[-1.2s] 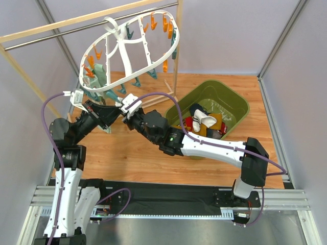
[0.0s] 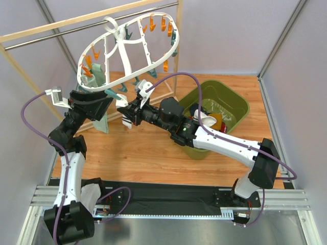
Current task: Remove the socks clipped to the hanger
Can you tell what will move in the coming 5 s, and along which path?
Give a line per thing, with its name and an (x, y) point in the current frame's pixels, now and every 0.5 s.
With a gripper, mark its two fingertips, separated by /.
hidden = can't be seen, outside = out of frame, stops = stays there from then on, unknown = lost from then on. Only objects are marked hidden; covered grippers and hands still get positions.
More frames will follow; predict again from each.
white sock with black stripes: (124, 111) (124, 111) (123, 112) (123, 112) (123, 112) (123, 112) (139, 120) (154, 126) (173, 125) (192, 125) (197, 125)
white oval clip hanger: (128, 52) (130, 51) (128, 53) (127, 54) (127, 56) (126, 57) stops
pale green sock: (98, 97) (99, 95) (96, 98) (97, 98) (97, 100) (96, 104) (96, 104) (97, 101) (100, 92) (104, 83) (105, 80)
robot's left gripper: (108, 90)/(111, 96) (109, 91)/(110, 95) (109, 89)/(110, 93) (110, 88)/(111, 90) (110, 88)/(110, 88) (109, 89)/(109, 89) (108, 89)/(108, 89) (108, 91)/(108, 91) (94, 93)/(105, 92) (85, 98)/(101, 96) (107, 118)/(121, 128)
robot's right gripper: (118, 108)/(118, 108) (118, 109)/(118, 109) (117, 110)/(118, 110) (117, 110)/(117, 110) (117, 110)/(117, 110) (117, 110)/(117, 110) (119, 113)/(119, 113) (171, 109)/(171, 109) (194, 111)/(209, 109) (196, 104)/(216, 102) (205, 111)/(222, 108)

